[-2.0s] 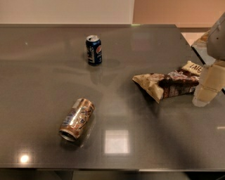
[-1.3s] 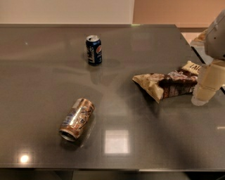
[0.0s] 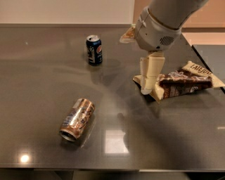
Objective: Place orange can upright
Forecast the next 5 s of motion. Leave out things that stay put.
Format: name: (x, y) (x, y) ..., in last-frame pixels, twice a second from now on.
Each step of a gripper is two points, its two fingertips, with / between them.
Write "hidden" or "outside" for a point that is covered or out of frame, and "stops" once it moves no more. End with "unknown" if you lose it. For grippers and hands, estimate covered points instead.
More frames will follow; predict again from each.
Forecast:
orange can: (77, 120) (77, 120) (77, 120) (77, 120) (77, 120) (77, 120) (77, 120) (77, 119) (78, 119) (78, 111) (78, 101)
robot gripper: (120, 41)/(145, 94) (94, 50)/(130, 98) (74, 63)/(120, 105) (59, 78)/(113, 112) (53, 93)/(111, 117) (47, 108)/(109, 123) (46, 117)/(108, 128) (54, 123)/(98, 130) (60, 123)/(88, 128) (61, 111)/(85, 121) (62, 97)/(82, 112)

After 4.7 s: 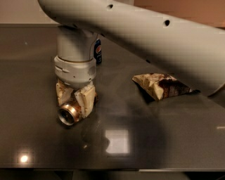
orange can: (77, 107) (78, 98) (79, 95) (78, 98) (75, 99) (71, 99) (68, 100) (66, 101) (66, 105) (68, 106) (68, 106)
robot gripper: (61, 106)/(84, 117) (62, 93)/(81, 110) (65, 86)/(79, 107) (67, 85)/(77, 109) (67, 85)/(73, 110) (65, 85)/(68, 109) (63, 86)/(64, 109) (62, 88)/(63, 110) (63, 91)/(63, 113) (64, 92)/(64, 113) (65, 92)/(65, 114)

